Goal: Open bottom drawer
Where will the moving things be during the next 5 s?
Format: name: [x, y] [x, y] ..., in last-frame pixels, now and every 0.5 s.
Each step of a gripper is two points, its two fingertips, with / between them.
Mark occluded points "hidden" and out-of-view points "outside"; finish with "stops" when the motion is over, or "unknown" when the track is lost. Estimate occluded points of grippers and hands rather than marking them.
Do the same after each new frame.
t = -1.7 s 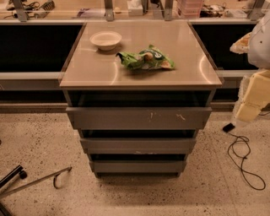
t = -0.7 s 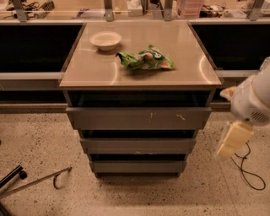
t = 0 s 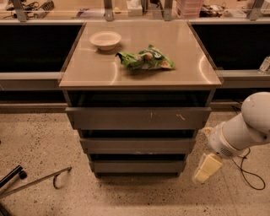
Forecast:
white robot gripper with yellow fingers: [200, 130]/[195, 182] [199, 136]/[193, 186] [188, 151]/[184, 200] [175, 167]/[174, 213] [171, 170]/[170, 214] [167, 168]/[165, 210] [160, 160]/[155, 199] [159, 159]/[153, 196] [158, 156]/[150, 190] [159, 158]/[149, 190] [157, 161]/[146, 193]

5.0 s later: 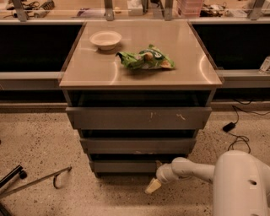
gray drawer: [138, 164] [138, 164] [138, 164] [138, 164] [138, 165] [138, 167] [138, 169] [138, 169] [138, 172] [138, 176] [139, 181]
white robot gripper with yellow fingers: [157, 161]/[146, 193] [155, 157]/[145, 188] [153, 155]/[143, 185] [153, 155]/[143, 184] [154, 157]/[144, 186] [155, 160]/[146, 190] [156, 165]/[147, 195] [155, 167]/[146, 198] [156, 172]/[147, 203] [157, 176]/[148, 207] [157, 177]/[148, 208]

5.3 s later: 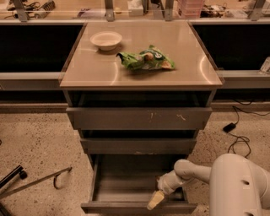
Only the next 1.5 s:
gray drawer: [139, 185] [139, 185] [139, 190] [139, 195]
white robot gripper with yellow fingers: [157, 177]/[148, 209] [156, 193]/[150, 214] [154, 205]/[149, 214] [152, 213]/[148, 214]

